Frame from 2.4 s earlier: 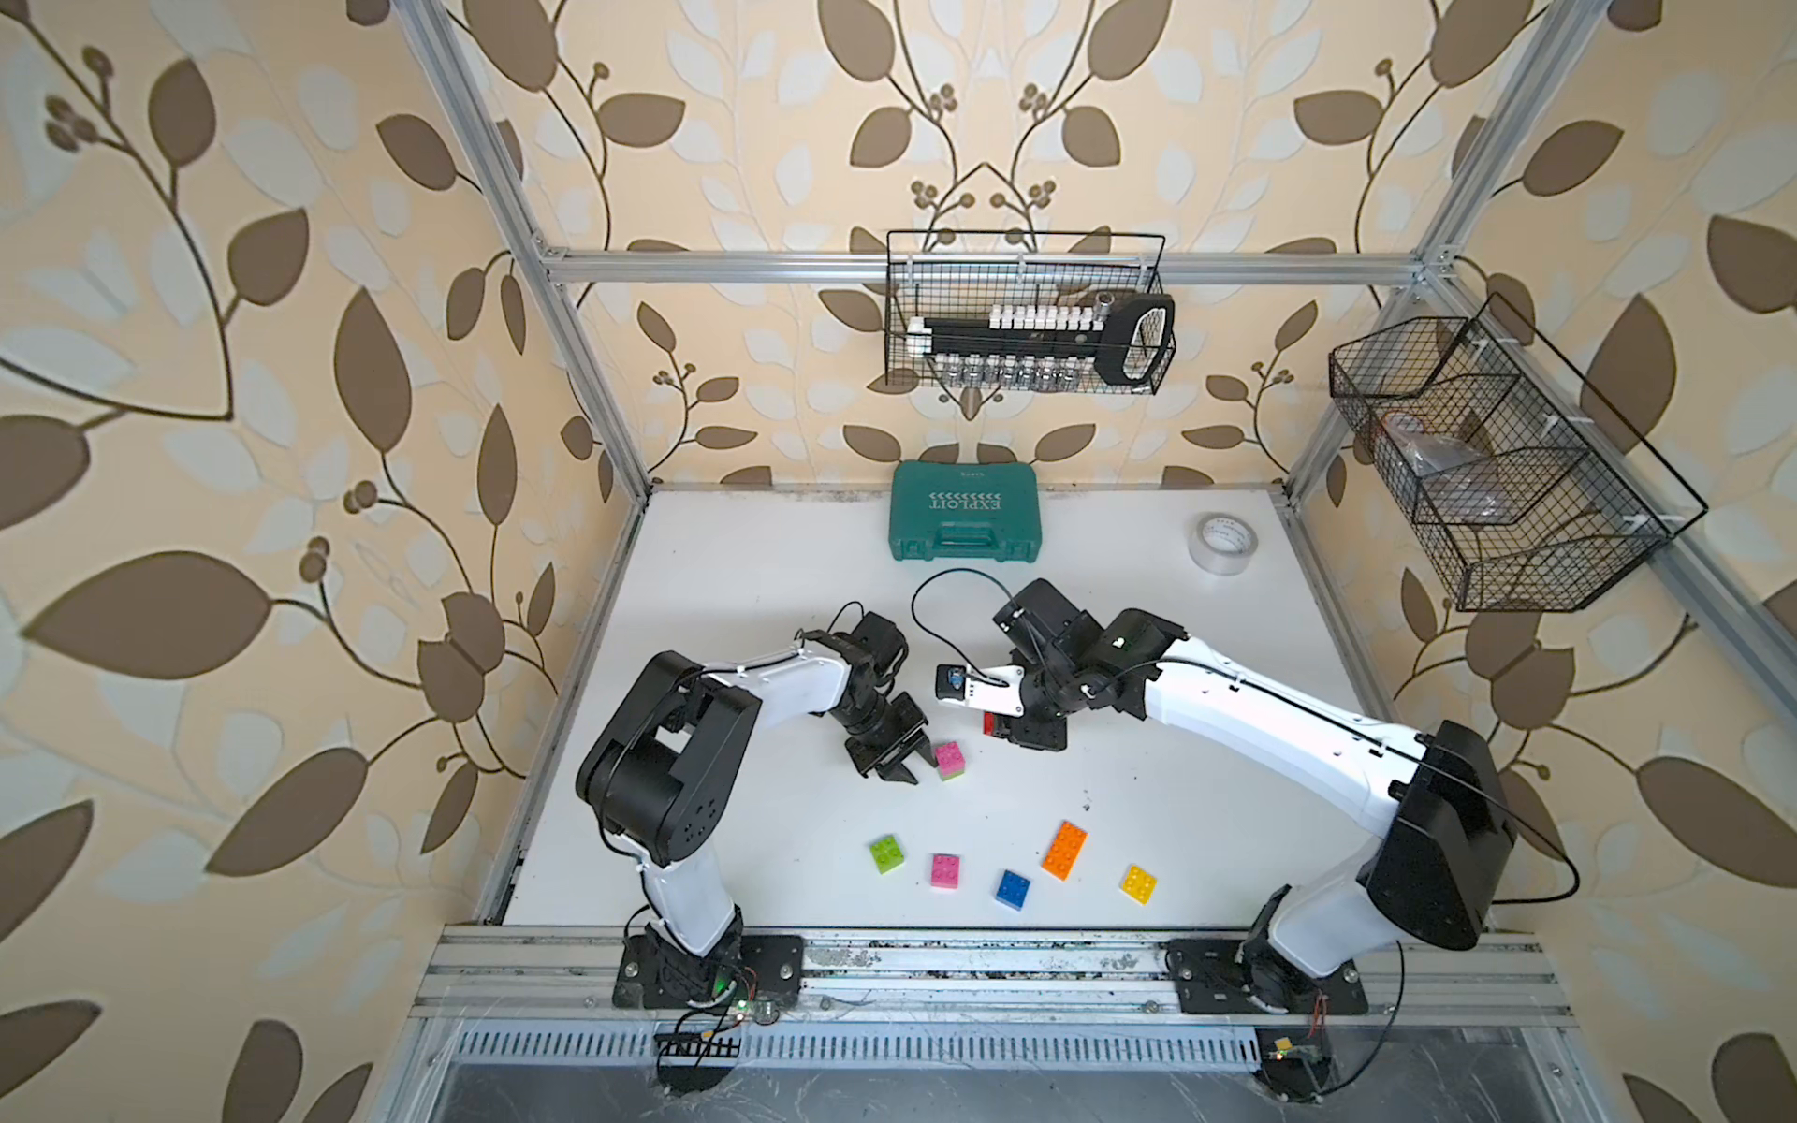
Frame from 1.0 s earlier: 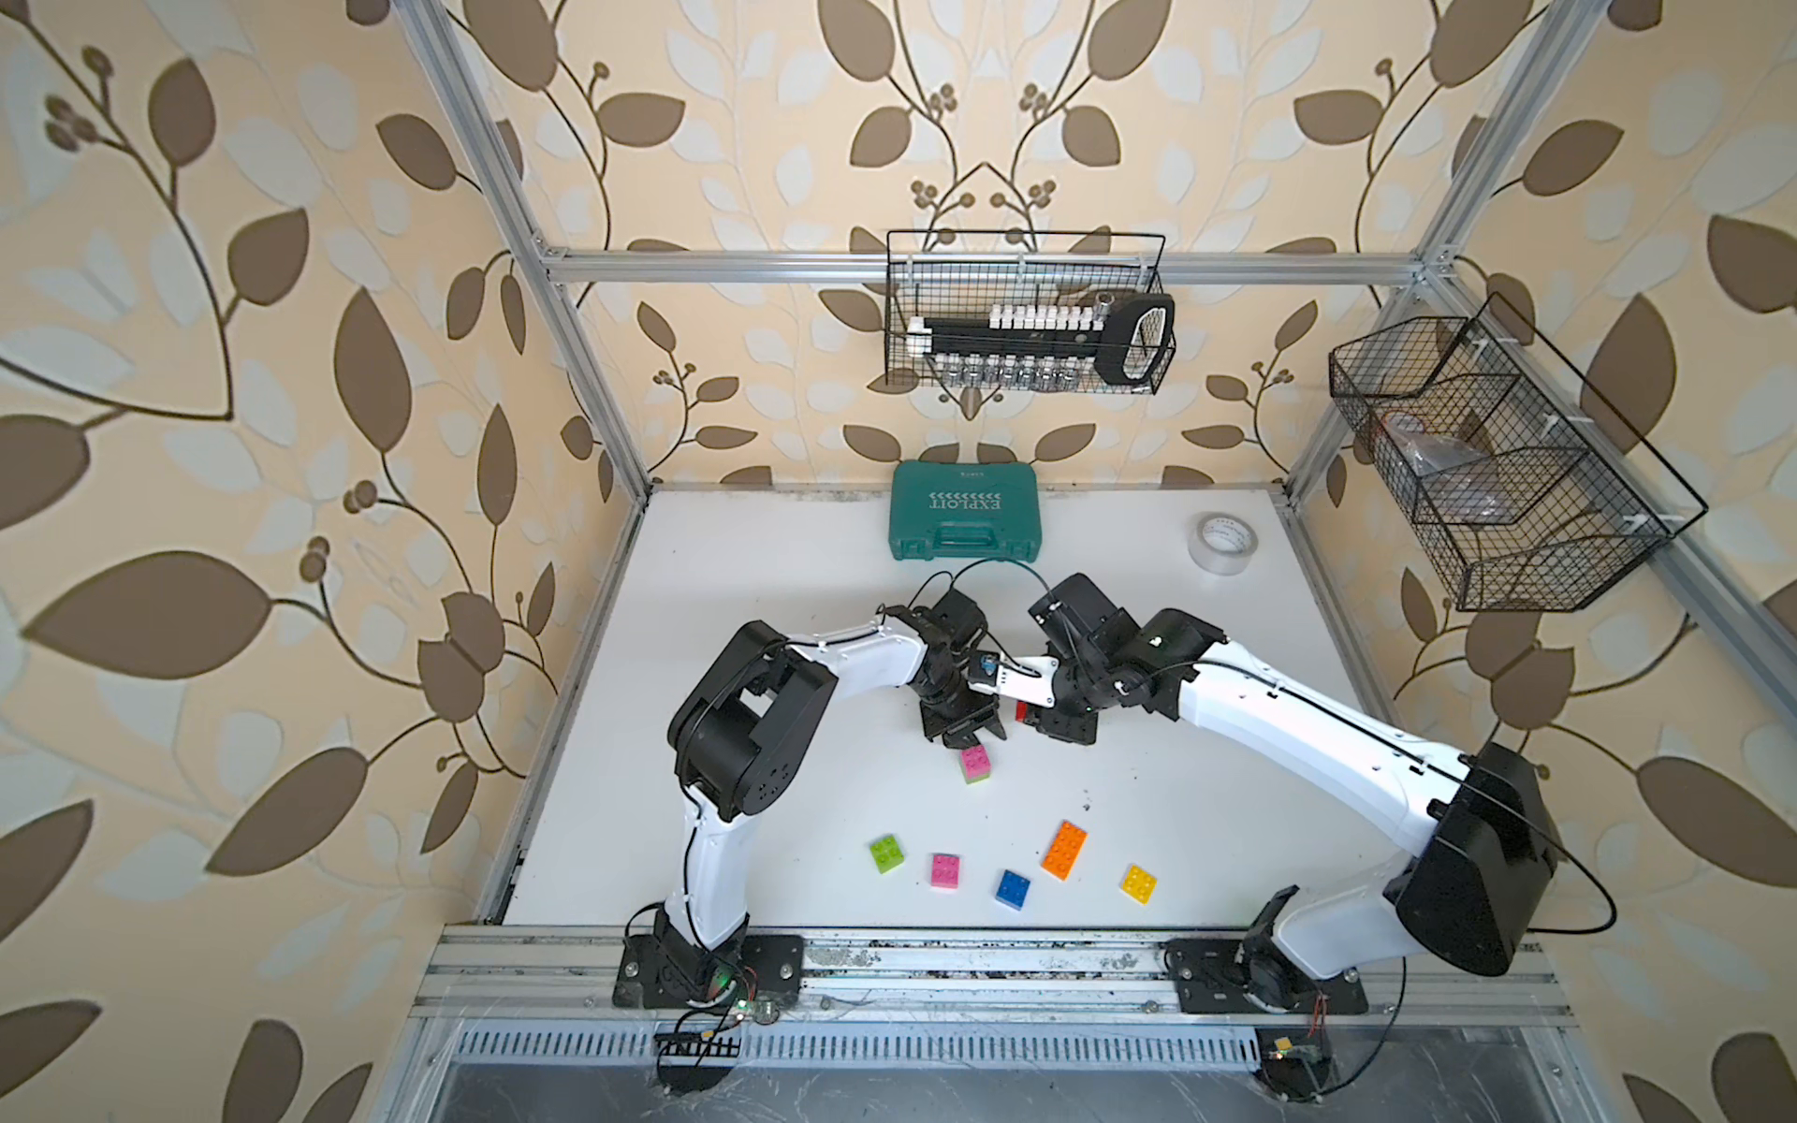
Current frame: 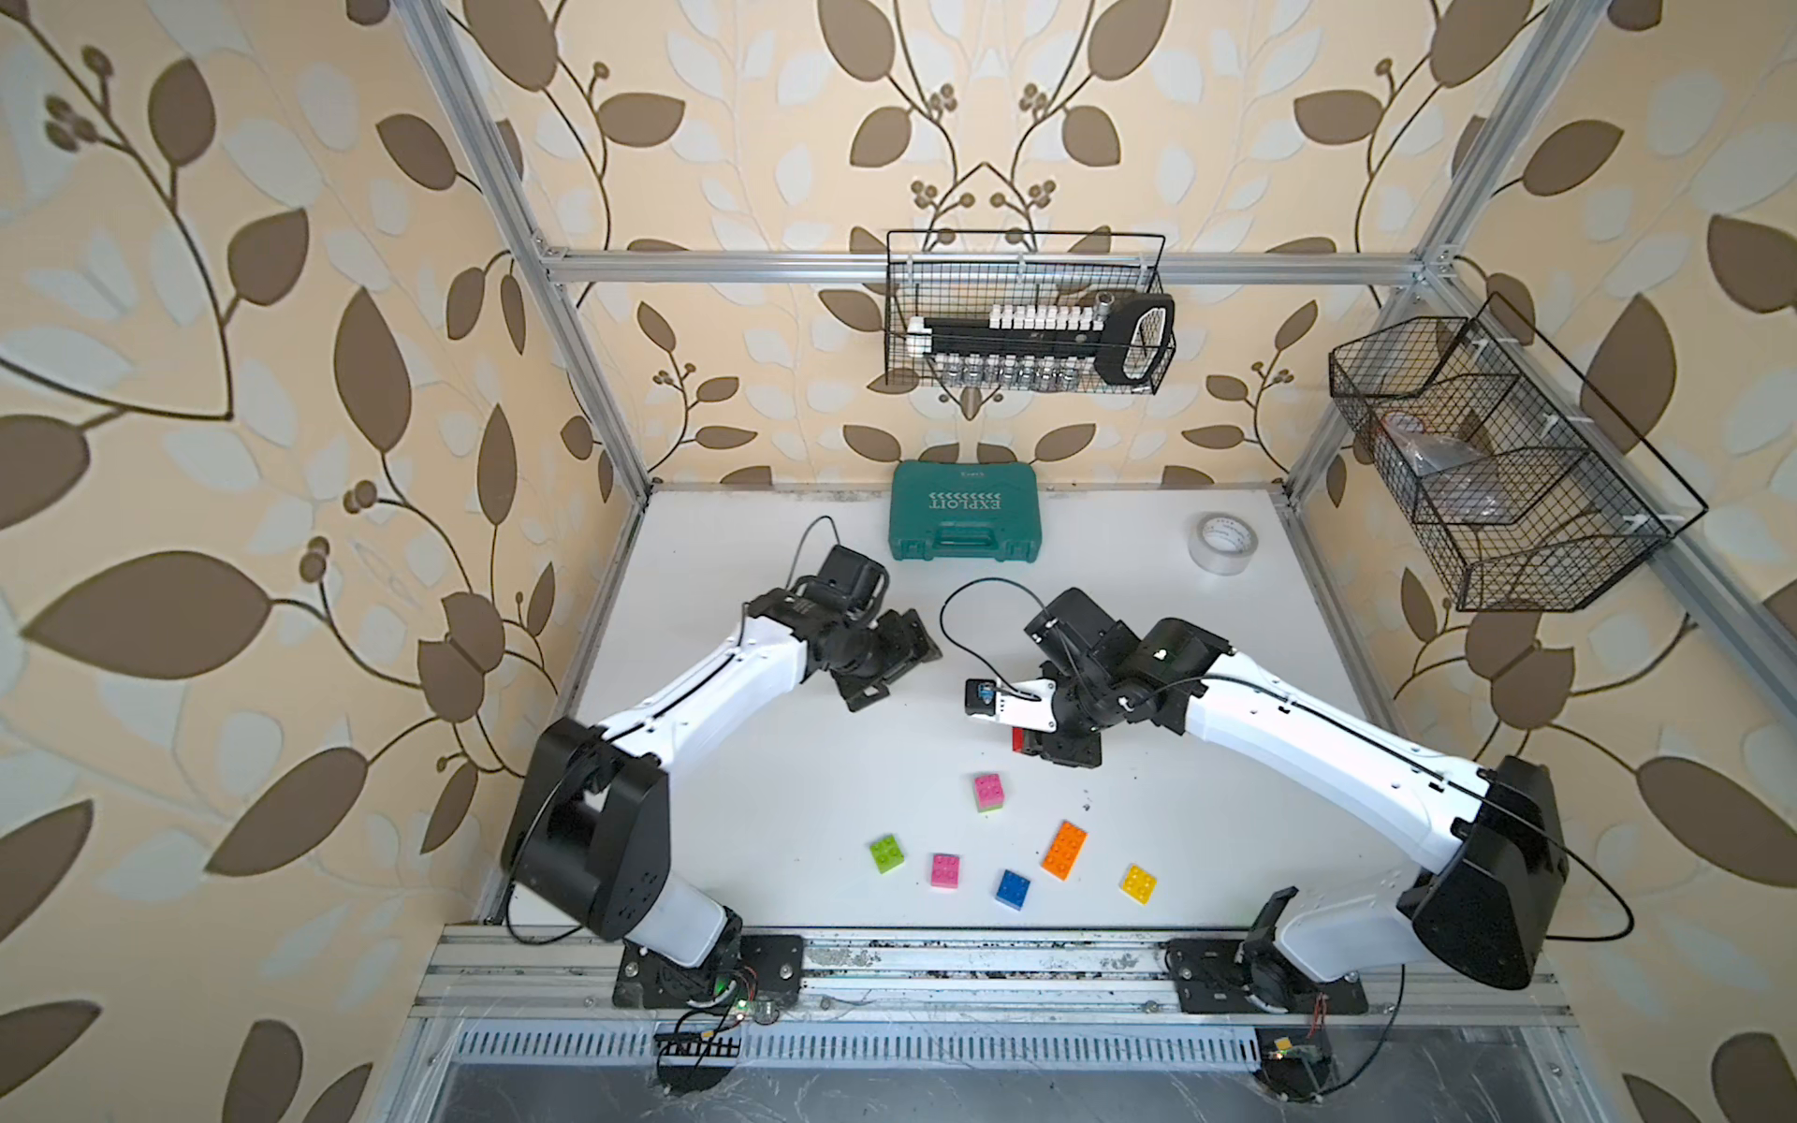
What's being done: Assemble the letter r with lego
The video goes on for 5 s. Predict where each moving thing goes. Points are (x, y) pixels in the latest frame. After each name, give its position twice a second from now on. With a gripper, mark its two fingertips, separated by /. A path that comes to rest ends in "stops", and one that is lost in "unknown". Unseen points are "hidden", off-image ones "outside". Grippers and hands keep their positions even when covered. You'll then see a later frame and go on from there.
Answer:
red, green and orange lego stack: (1028, 738) hidden (1016, 778) stops
robot's left gripper: (892, 691)/(943, 655) (811, 731)/(865, 687) (757, 724)/(827, 692) (743, 738)/(813, 714) (748, 747)/(819, 723) (753, 751)/(823, 728) (756, 757)/(826, 734) stops
robot's right gripper: (1026, 746)/(1026, 726) (1005, 784)/(1002, 764) (988, 787)/(984, 768) stops

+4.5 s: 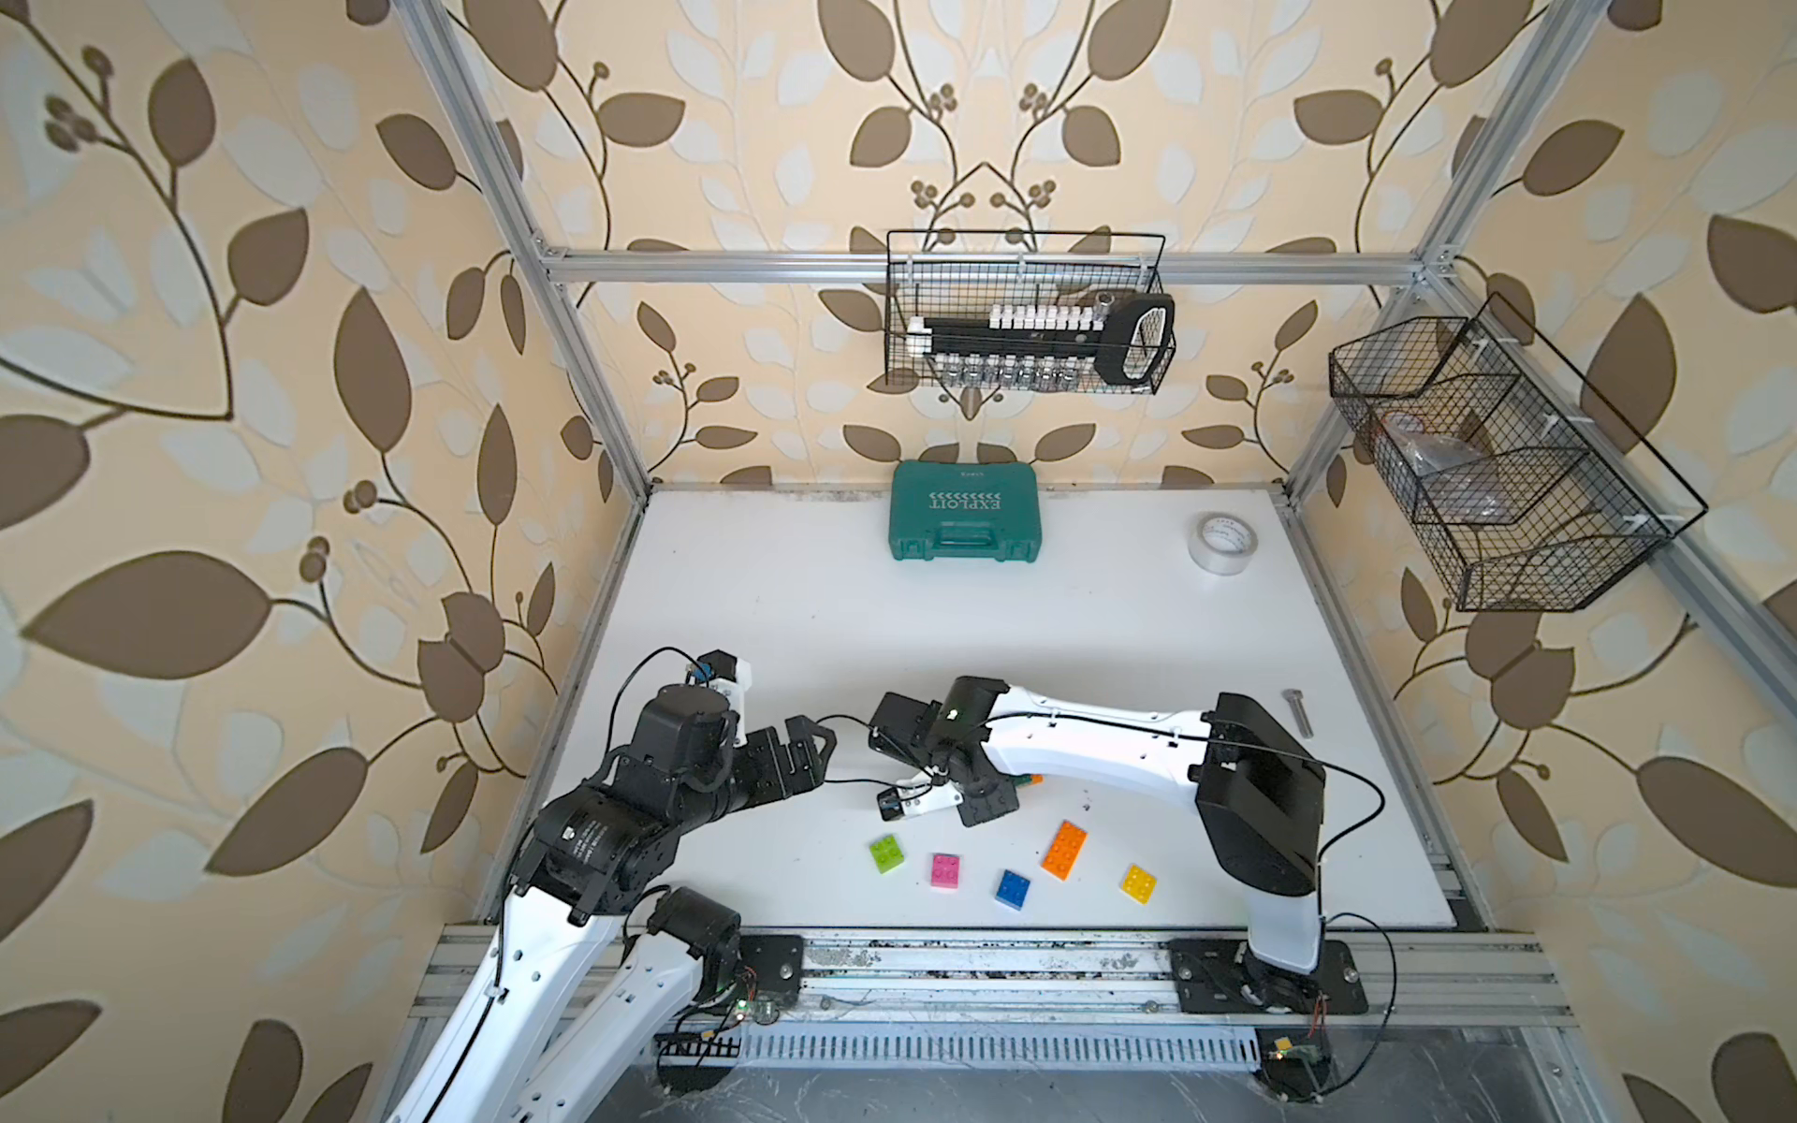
pink and lime lego stack: hidden hidden (986, 755) (967, 692) (953, 671) stops
red, green and orange lego stack: (1014, 778) (1017, 774) (1019, 746) (996, 698) (981, 686) stops
robot's left gripper: (763, 759)/(833, 739) (769, 758)/(838, 738) (771, 759)/(841, 739) (776, 761)/(845, 741) (778, 763)/(848, 741) (779, 763)/(849, 742) (780, 789)/(849, 757) (779, 839)/(843, 791) (768, 854)/(832, 802) (762, 848)/(828, 797) (750, 844)/(818, 793)
robot's right gripper: (989, 799)/(982, 780) (989, 797)/(985, 778) (993, 729)/(1000, 720) (981, 664)/(990, 667) (972, 656)/(980, 660) (978, 660)/(1000, 670) (1027, 681)/(1054, 675) (980, 845)/(997, 810) (959, 897)/(968, 855) (944, 892)/(952, 857) (944, 891)/(950, 862)

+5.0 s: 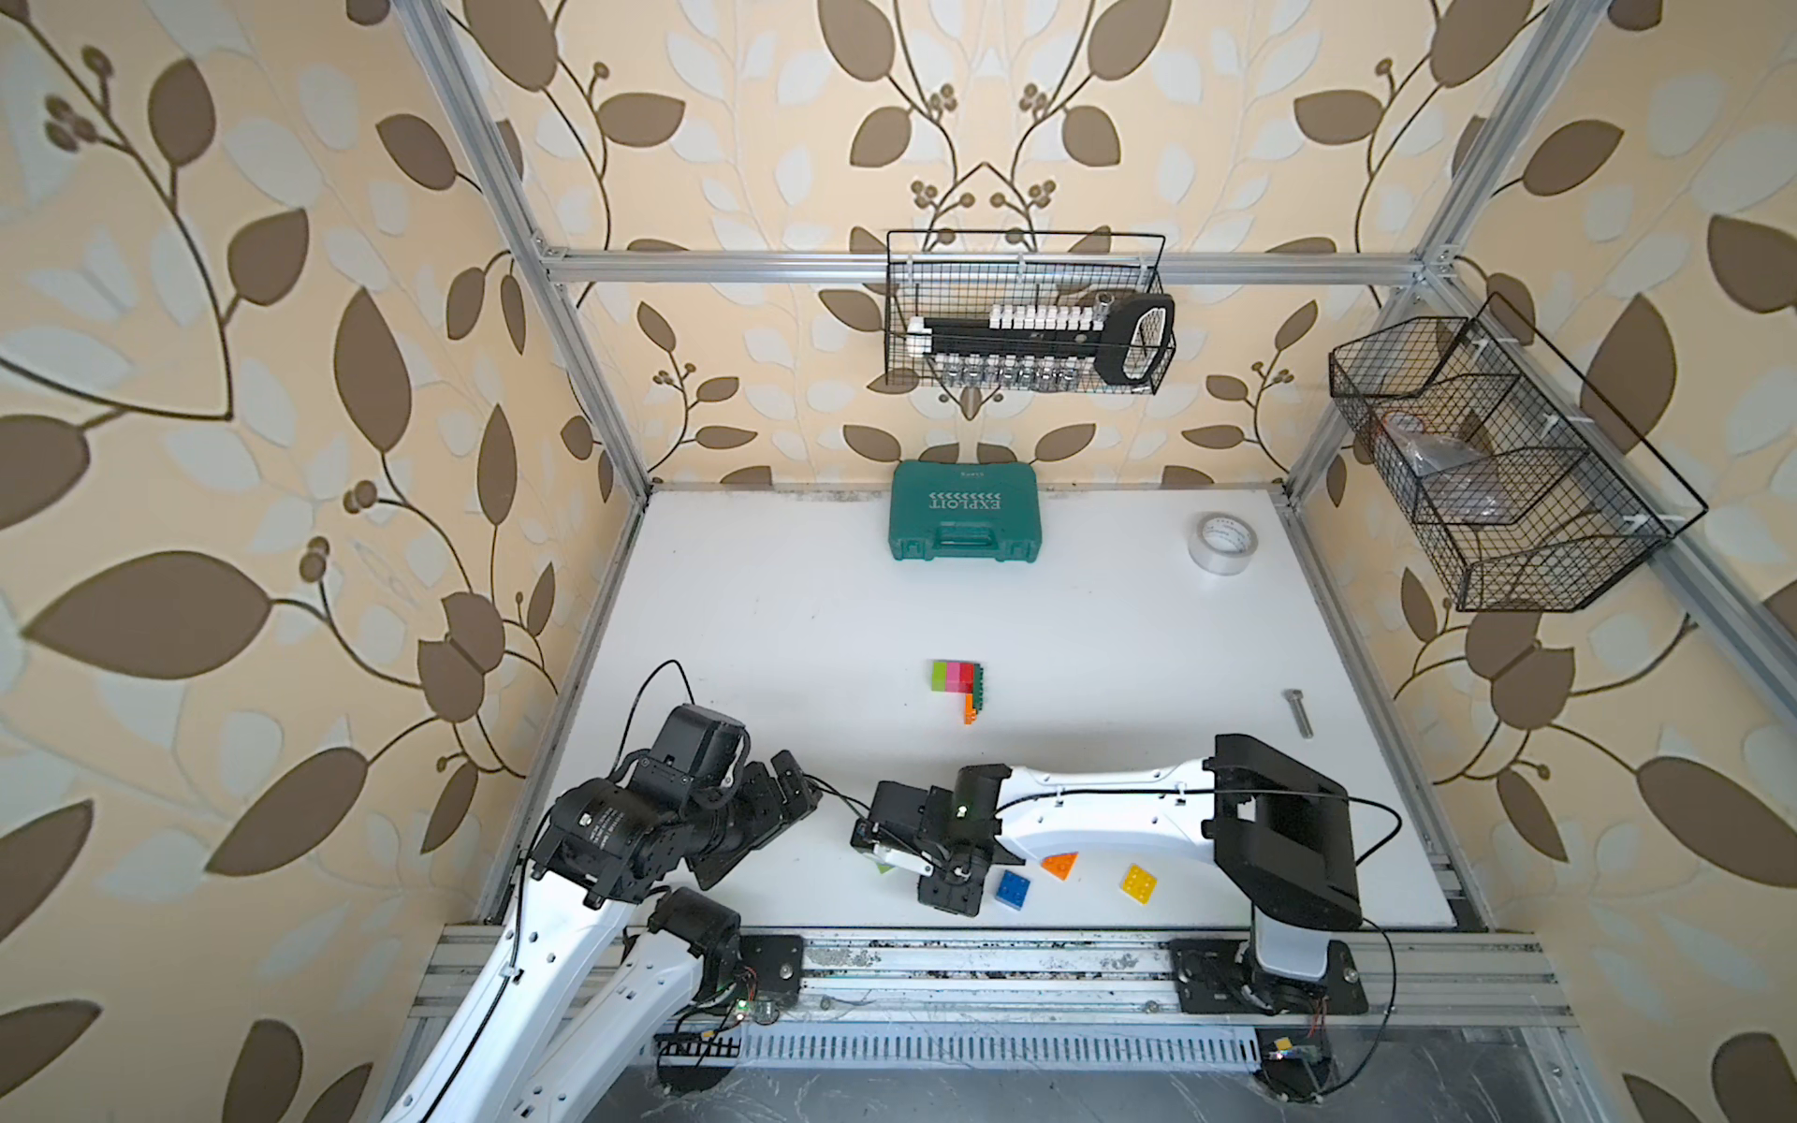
robot's left gripper: (750, 844)/(818, 793) (746, 846)/(815, 795) (746, 846)/(815, 795) (734, 834)/(806, 788) (720, 849)/(797, 817) (718, 855)/(796, 830) stops
robot's right gripper: (944, 891)/(950, 862) (947, 888)/(953, 862) (948, 875)/(954, 857) (922, 830)/(934, 816) (893, 850)/(908, 838) (880, 859)/(894, 846) stops

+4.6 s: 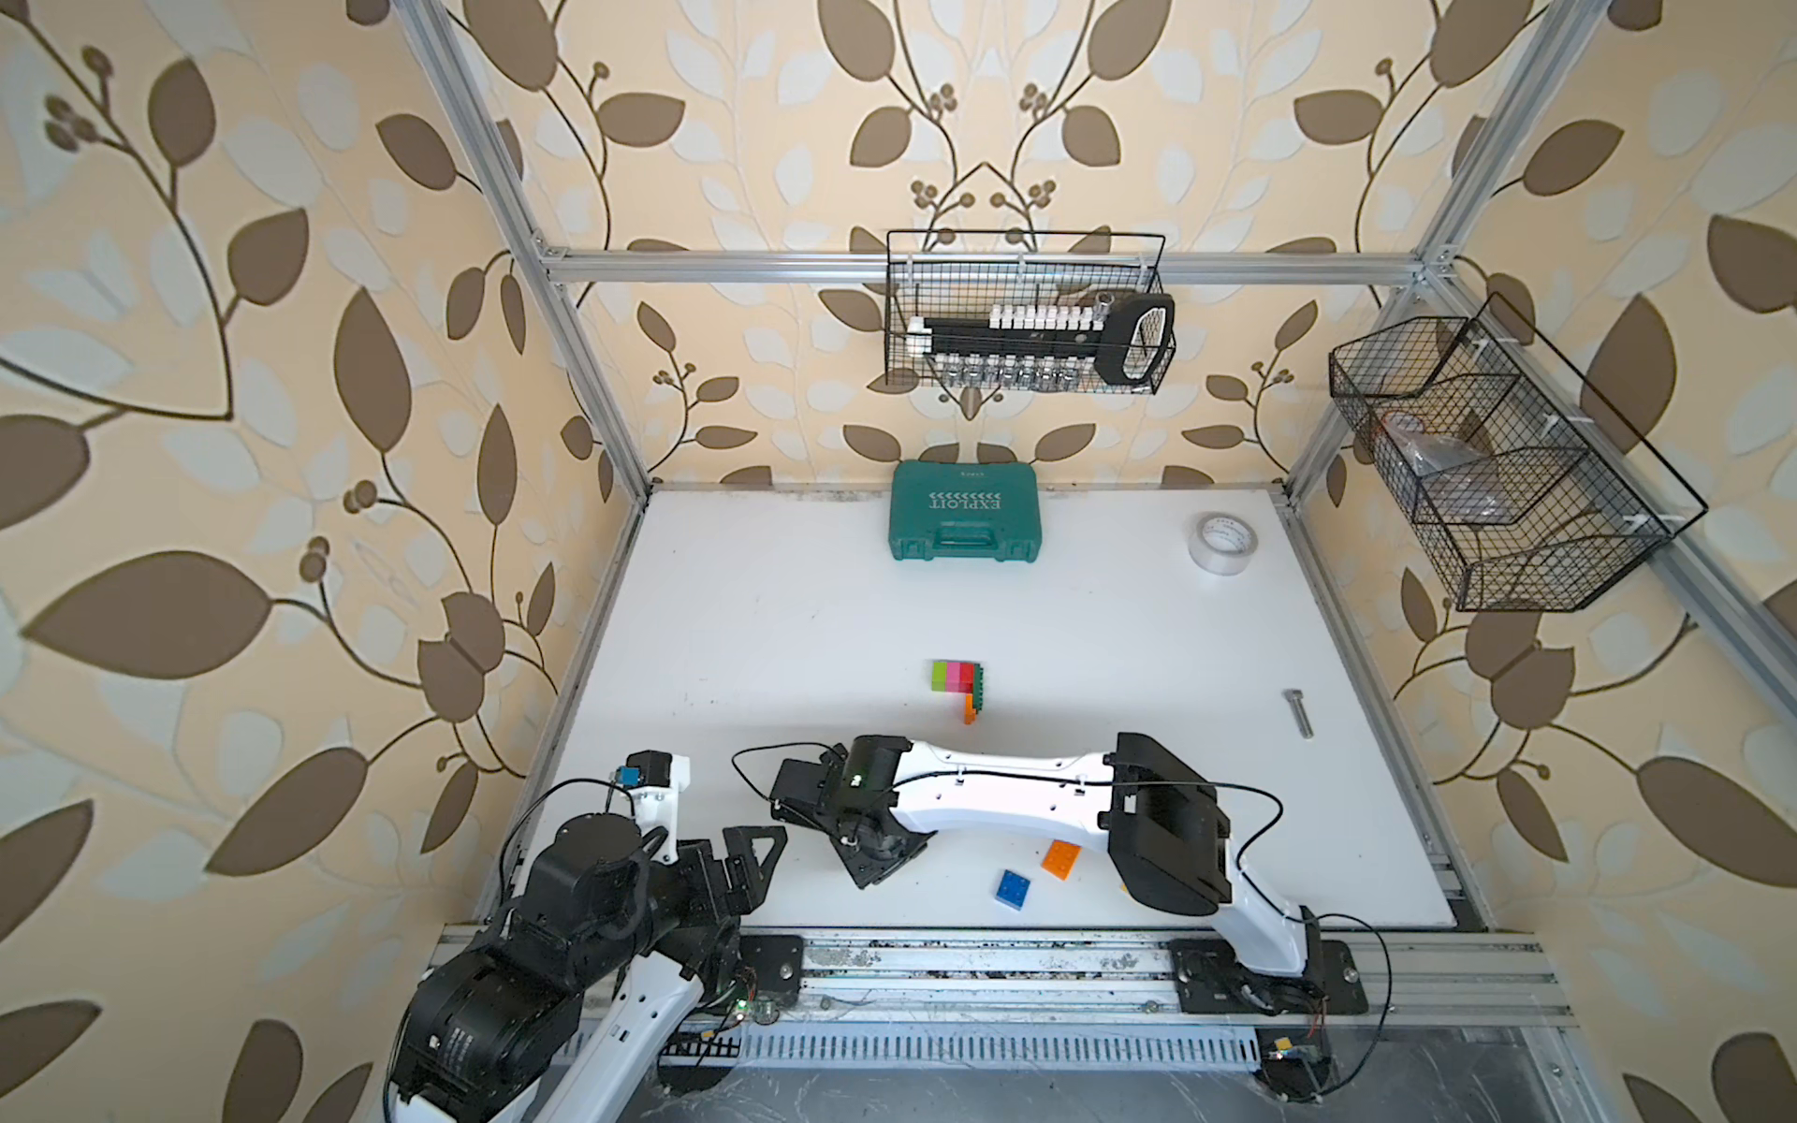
robot's right gripper: (883, 857)/(898, 846) (881, 858)/(896, 847) (881, 861)/(897, 850) (883, 859)/(898, 849) (922, 796)/(937, 788) (933, 799)/(959, 782) (955, 754)/(1001, 733) (1099, 842)/(1152, 846) (1120, 862)/(1161, 880) (1107, 855)/(1147, 875) (1110, 880)/(1148, 894)

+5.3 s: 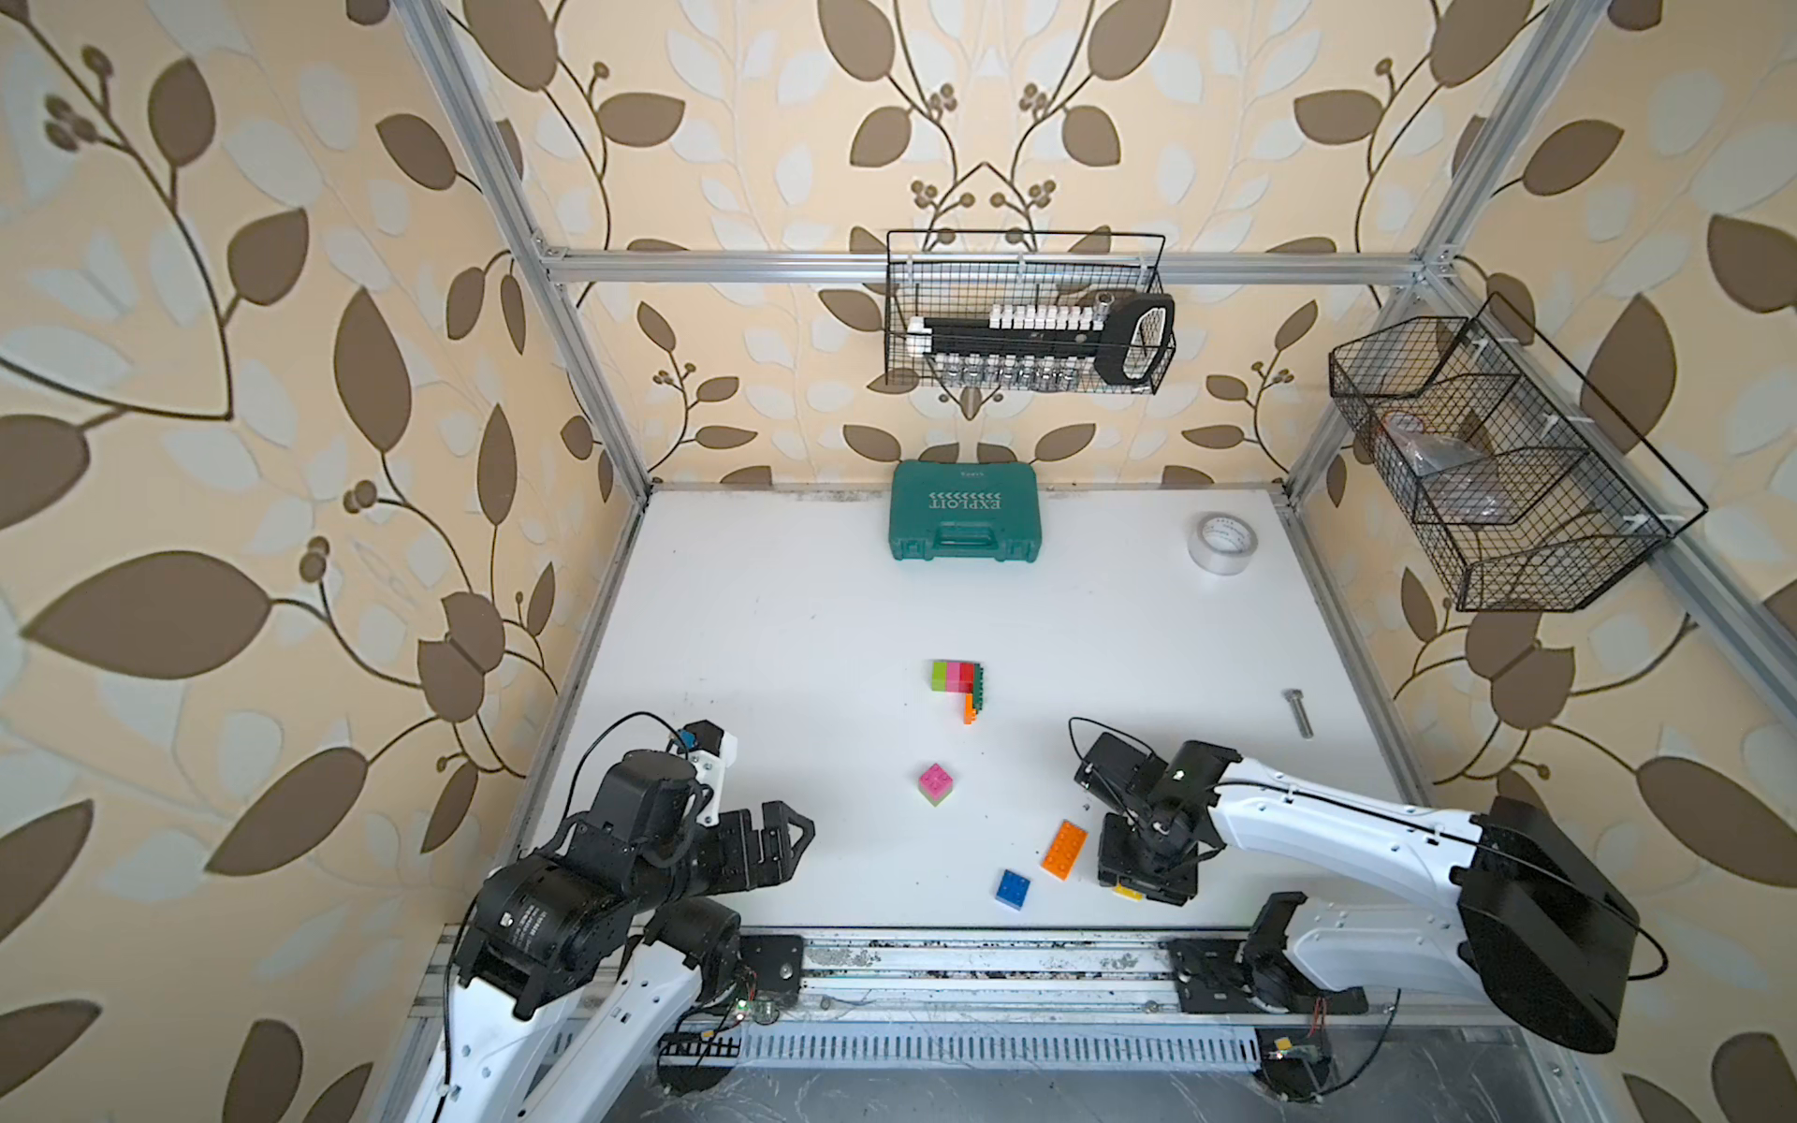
yellow square lego brick: (1129, 884) (1112, 873) (1081, 831) (1076, 829) (1075, 828) (1075, 828) (1075, 828) (1075, 828) (1075, 828) hidden hidden
long orange lego brick: (1064, 848) (1064, 848) (1053, 842) (1048, 842) (1047, 842) (1047, 842) (1047, 842) (1030, 803) (1043, 781) hidden hidden
robot's left gripper: (738, 841)/(812, 830) (738, 841)/(812, 830) (739, 841)/(814, 829) (739, 841)/(814, 829) (740, 841)/(814, 828) (741, 841)/(816, 827) (741, 841)/(816, 827) (741, 841)/(816, 827) (757, 849)/(829, 830) (788, 854)/(852, 846) (789, 856)/(854, 846)
robot's right gripper: (1108, 883)/(1146, 895) (1102, 870)/(1126, 877) (1067, 826)/(1091, 833) (1063, 801)/(1101, 803) (1024, 828)/(1054, 810) (1030, 846)/(1054, 828) (1037, 850)/(1054, 837) (1023, 828)/(1036, 818) (1041, 769)/(1048, 755) (1035, 814)/(1037, 798) (1048, 813)/(1049, 796)

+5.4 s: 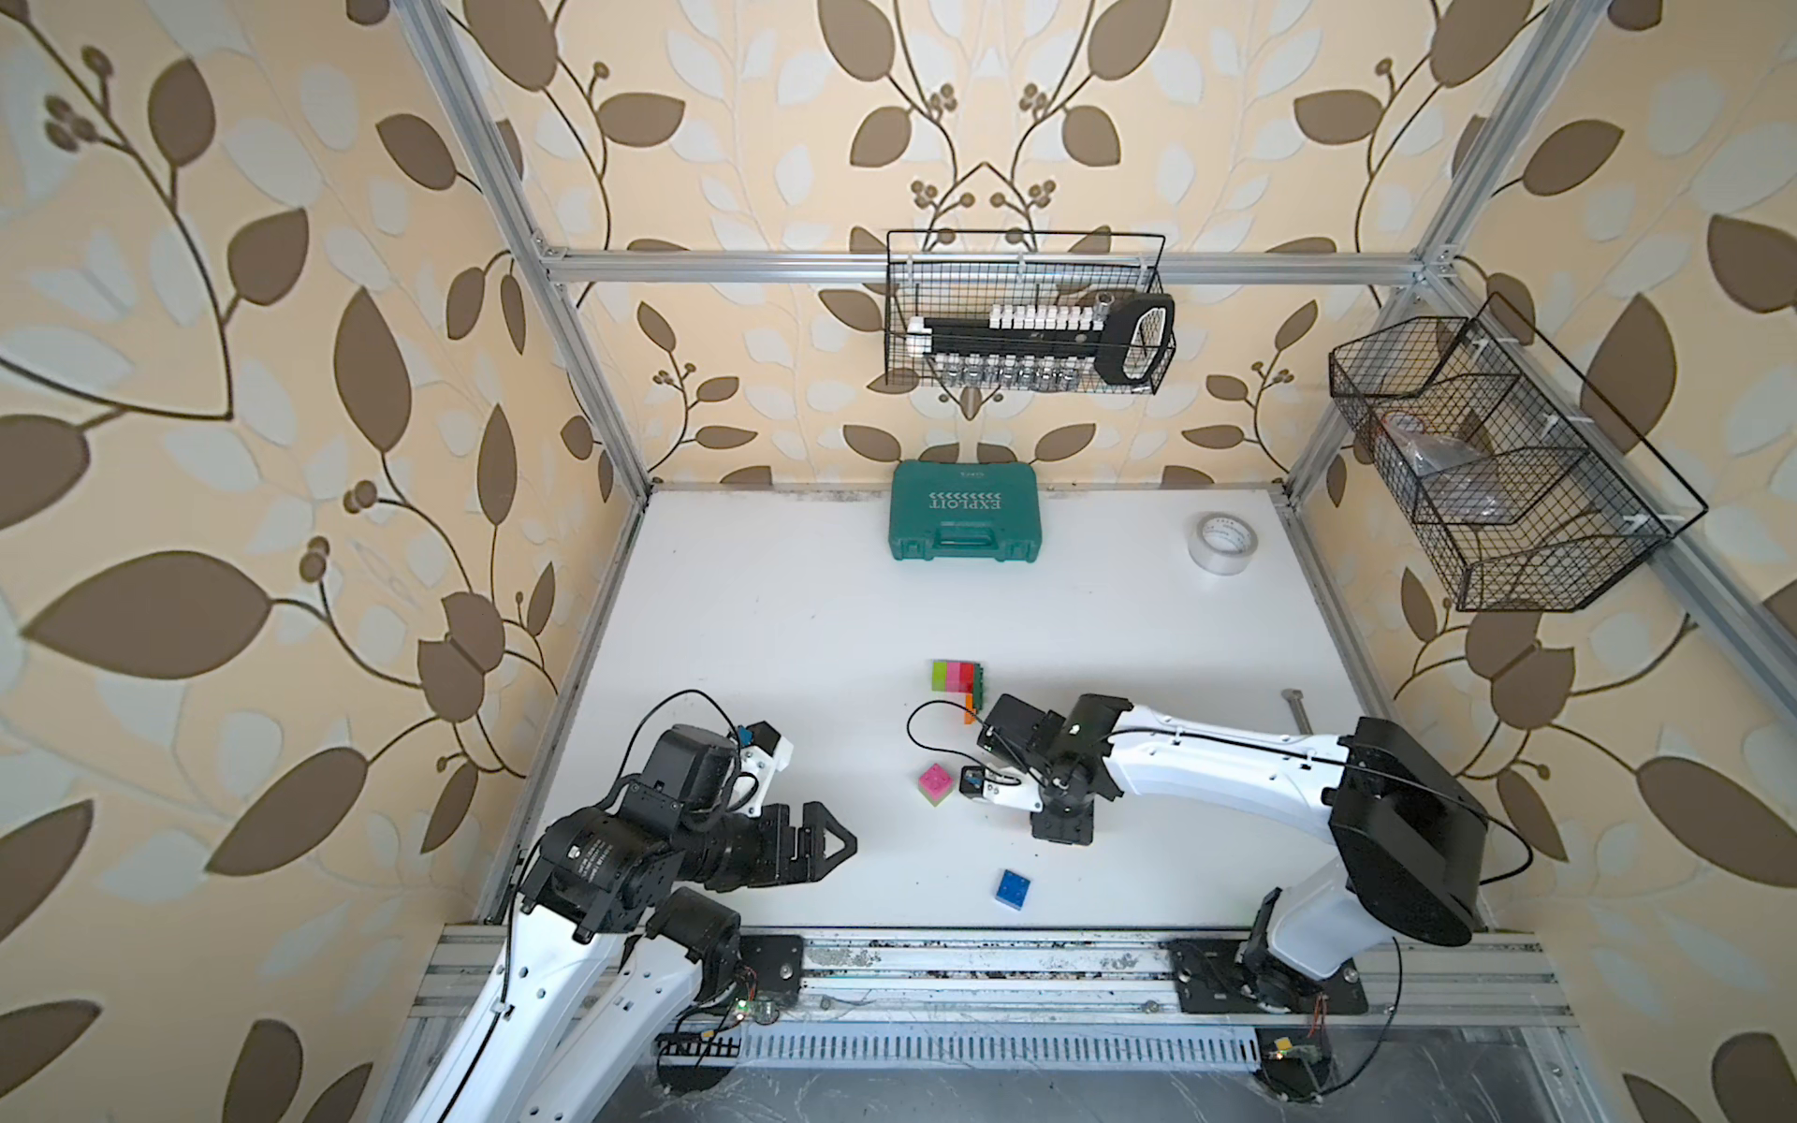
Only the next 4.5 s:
long orange lego brick: hidden hidden hidden hidden (1049, 829) (1045, 831) (1045, 822) (1045, 812) (1085, 782) (1106, 765)
robot's left gripper: (790, 856)/(854, 846) (790, 857)/(855, 845) (790, 857)/(855, 845) (790, 857)/(856, 845) (789, 857)/(855, 844) (789, 857)/(855, 843) (800, 858)/(862, 829) (857, 908)/(923, 900) (957, 923)/(1003, 915) (1005, 928)/(1037, 918)
robot's right gripper: (1053, 822)/(1055, 805) (1048, 827)/(1049, 810) (1051, 835)/(1052, 818) (1050, 837)/(1051, 820) (1044, 835)/(1045, 819) (1041, 833)/(1043, 817) (1043, 798)/(1047, 781) (1042, 814)/(1050, 799) (1092, 765)/(1106, 757) (1098, 761)/(1112, 754)

